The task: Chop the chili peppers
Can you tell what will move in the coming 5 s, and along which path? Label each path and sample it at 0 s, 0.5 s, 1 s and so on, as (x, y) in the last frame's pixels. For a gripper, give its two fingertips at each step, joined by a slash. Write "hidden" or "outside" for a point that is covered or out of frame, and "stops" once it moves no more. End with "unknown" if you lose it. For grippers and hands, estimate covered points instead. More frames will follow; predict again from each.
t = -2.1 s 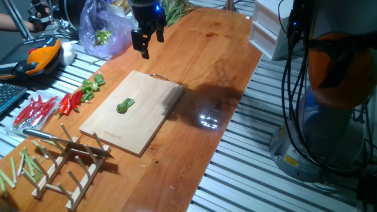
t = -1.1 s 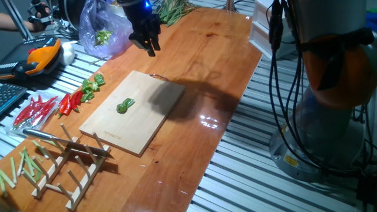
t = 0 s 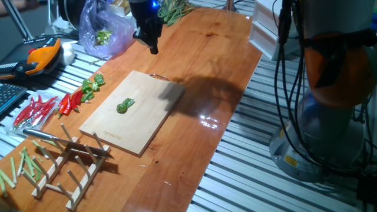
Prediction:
gripper: (154, 53)/(154, 53) (152, 53)/(152, 53) (129, 56)/(129, 56) (121, 77)/(121, 77) (110, 88)/(110, 88) (106, 93)/(106, 93) (94, 102)/(94, 102) (90, 109)/(90, 109) (90, 108)/(90, 108) (86, 110)/(87, 108) (68, 125)/(75, 118)

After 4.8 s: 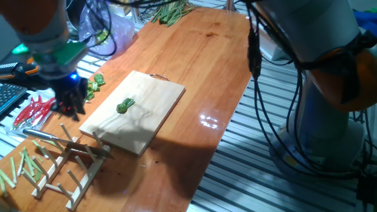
steel cleaver: (72, 145) (72, 145) (72, 145) (72, 145) (72, 145) (73, 145) (74, 141) (74, 137) (77, 124) (84, 112) (98, 106)
gripper: (77, 117)/(81, 112) (65, 130)/(72, 122) (62, 140)/(69, 132) (61, 142)/(68, 134) (65, 143)/(71, 135) (67, 143)/(71, 137) (70, 140)/(70, 139) (70, 136)/(70, 136) (71, 124)/(72, 123) (78, 109)/(79, 109) (92, 102)/(93, 101)

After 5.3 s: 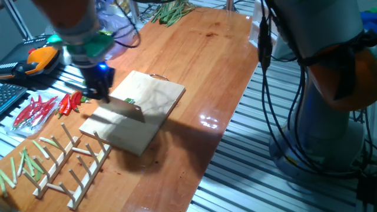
steel cleaver: (109, 104) (115, 100) (119, 99) (119, 100) (119, 100) (119, 100) (121, 96) (122, 94) (121, 95) (121, 98) (120, 101)
gripper: (102, 100)/(102, 100) (112, 97)/(113, 97) (116, 97)/(116, 96) (115, 97)/(116, 97) (115, 97)/(116, 96) (115, 97)/(116, 97) (116, 95)/(116, 94) (119, 90)/(119, 90) (118, 93)/(118, 93) (118, 96)/(118, 95) (117, 99)/(118, 99)

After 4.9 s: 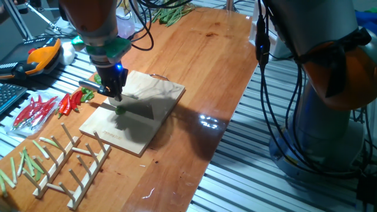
steel cleaver: (121, 101) (119, 102) (117, 104) (118, 104) (122, 100) (121, 100) (119, 102) (119, 98) (120, 91) (121, 92) (120, 95)
green chili pepper: (123, 108) (119, 109) (116, 110) stops
gripper: (117, 99)/(118, 99) (117, 101)/(117, 101) (115, 104)/(115, 103) (115, 103)/(115, 103) (118, 96)/(118, 95) (118, 97)/(118, 97) (116, 100)/(116, 99) (116, 96)/(117, 96) (117, 90)/(117, 90) (117, 90)/(117, 90) (116, 94)/(116, 94)

